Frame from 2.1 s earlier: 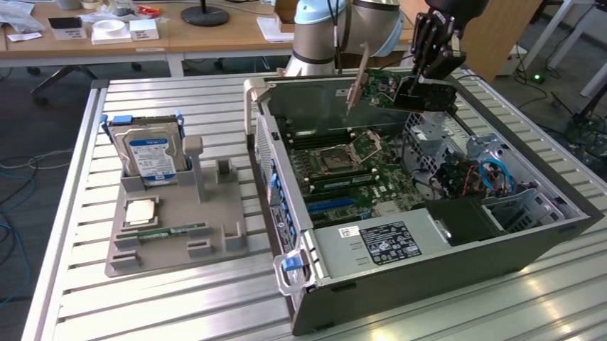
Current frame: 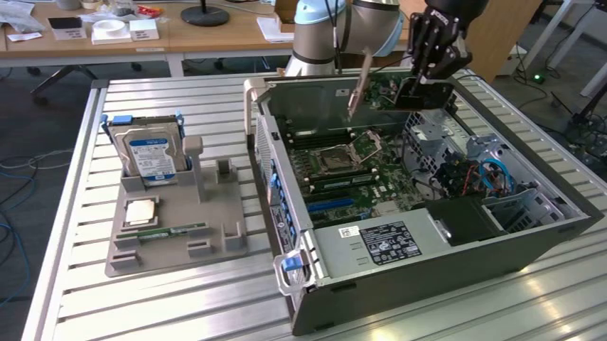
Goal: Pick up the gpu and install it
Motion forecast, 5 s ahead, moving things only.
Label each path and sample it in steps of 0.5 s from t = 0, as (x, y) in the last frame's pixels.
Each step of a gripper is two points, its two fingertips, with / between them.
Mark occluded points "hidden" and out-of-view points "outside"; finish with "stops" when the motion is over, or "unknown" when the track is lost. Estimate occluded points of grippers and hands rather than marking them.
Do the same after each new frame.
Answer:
green graphics card with black cooler: (400, 92) (400, 92) (400, 93) (399, 93) (399, 94) (398, 95) (397, 96) (397, 97) (396, 98) (396, 98) (394, 102)

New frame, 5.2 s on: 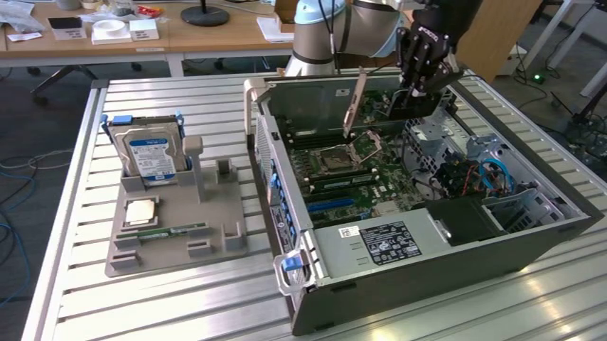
green graphics card with black cooler: (393, 104) (391, 107) (390, 109) (390, 111) (389, 113) (389, 114) stops
gripper: (403, 99)/(408, 105) (401, 103)/(406, 109) (400, 104)/(405, 110) (399, 107)/(404, 113) (398, 109)/(403, 115) stops

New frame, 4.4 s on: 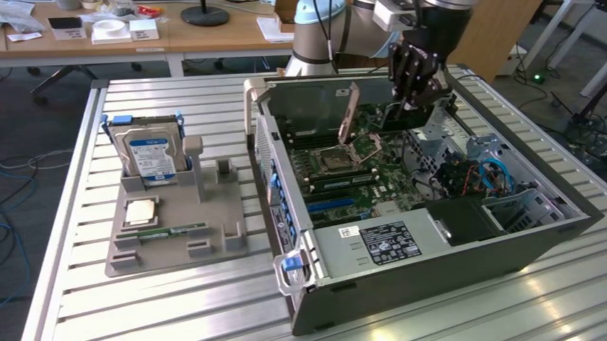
green graphics card with black cooler: (386, 117) (385, 117) (385, 118) (384, 118) (383, 119) (382, 122) (381, 123) stops

